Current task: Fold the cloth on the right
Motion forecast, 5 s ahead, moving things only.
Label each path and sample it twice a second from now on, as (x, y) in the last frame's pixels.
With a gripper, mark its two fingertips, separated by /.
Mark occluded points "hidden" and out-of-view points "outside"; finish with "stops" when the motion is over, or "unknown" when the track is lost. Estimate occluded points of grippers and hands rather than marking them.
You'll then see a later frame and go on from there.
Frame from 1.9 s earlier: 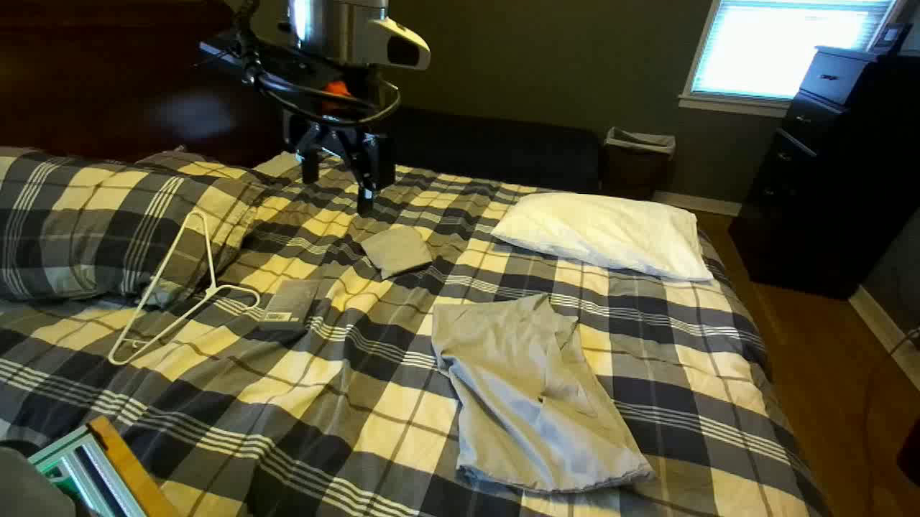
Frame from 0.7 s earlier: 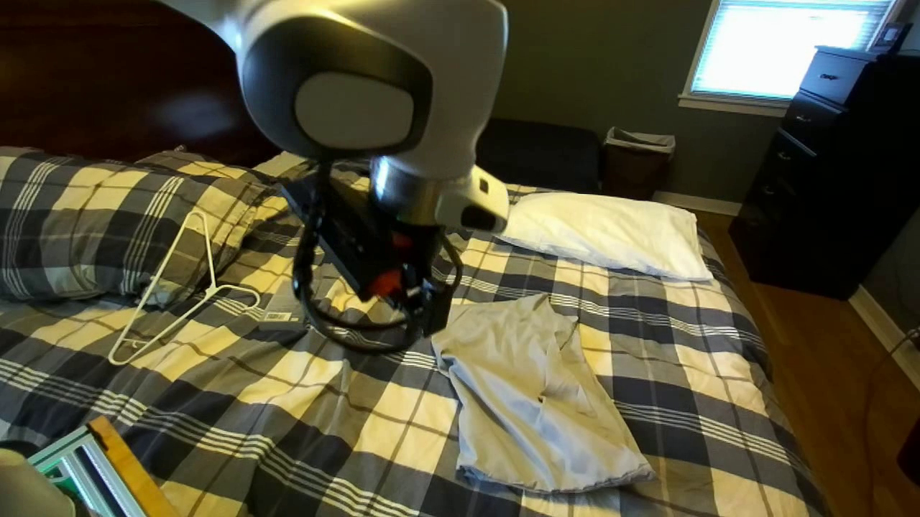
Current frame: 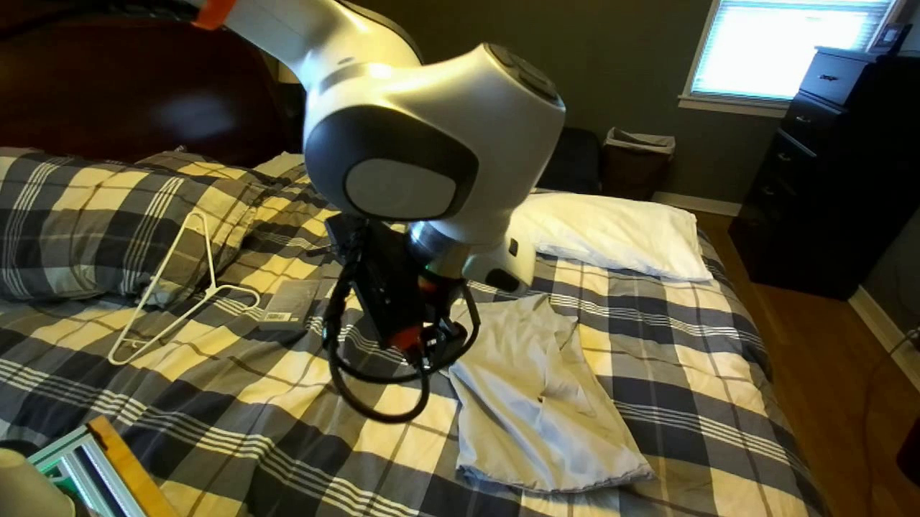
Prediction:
gripper: (420, 366)/(392, 310) (454, 440)/(440, 379) (481, 491)/(469, 431) (480, 494)/(468, 434) (482, 500)/(471, 444) (486, 480)/(476, 437) (479, 474)/(477, 461) outside (490, 499)/(490, 498) (466, 384)/(465, 383) (478, 354)/(478, 353)

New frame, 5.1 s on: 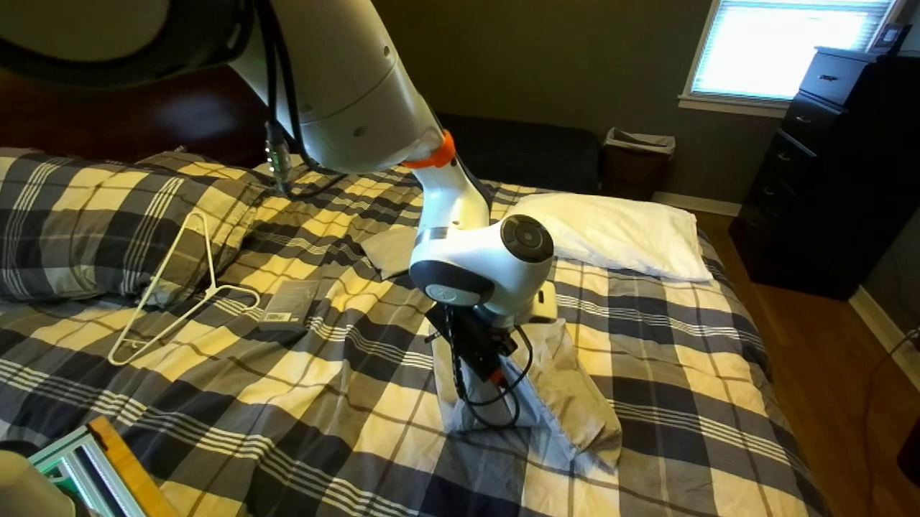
large gray cloth: (523, 382) (508, 363) stops
gripper: (480, 345)/(479, 344) (452, 321)/(452, 321) (451, 319)/(450, 318) (456, 325)/(444, 315) (462, 325)/(436, 302) (509, 361)/(481, 328) (518, 362)/(495, 325) (538, 359)/(529, 321) (533, 370)/(540, 336) (539, 369)/(556, 339) (536, 371)/(556, 343)

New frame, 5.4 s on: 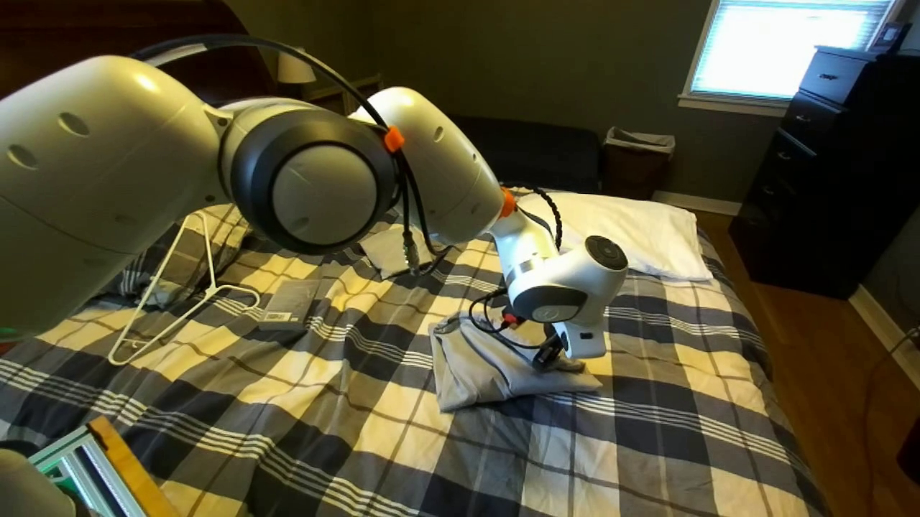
large gray cloth: (506, 360) (506, 359) (507, 355) (509, 351) (510, 332) (507, 342) stops
gripper: (539, 372)/(552, 355) (547, 362)/(548, 361) (548, 316)/(548, 316) (548, 295)/(549, 294) (546, 255)/(546, 254) (535, 296)/(539, 281) (503, 313)/(505, 286) (476, 315)/(474, 287) (466, 334)/(461, 307) (465, 360)/(458, 328) (450, 371)/(440, 338)

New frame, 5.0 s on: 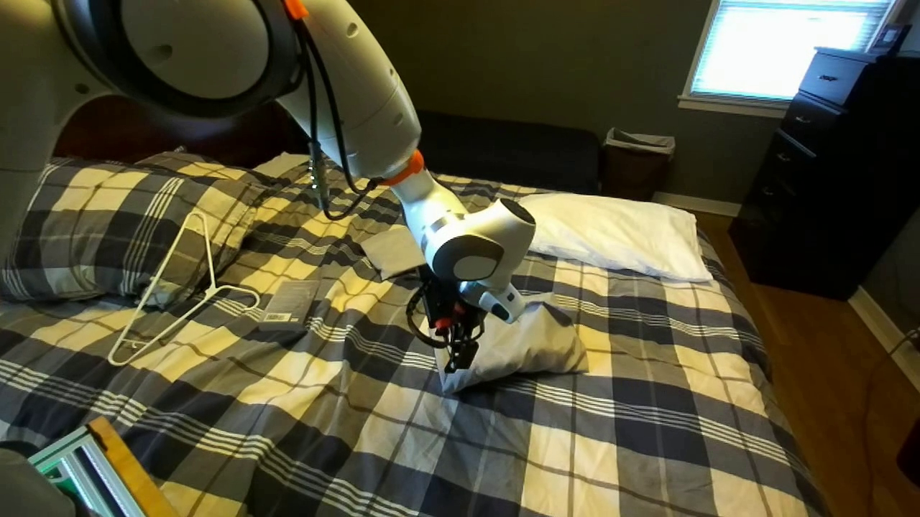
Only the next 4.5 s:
large gray cloth: (507, 343) (507, 343) (507, 343) (507, 343) (507, 344) (499, 353) (489, 362) stops
gripper: (450, 371)/(440, 338) (458, 397)/(455, 357) (463, 399)/(453, 357) (456, 393)/(446, 354) (452, 392)/(448, 374) (436, 398)/(435, 397) (414, 419)/(413, 411) (422, 426)/(419, 392) (478, 381)/(469, 340) (505, 372)/(495, 341)

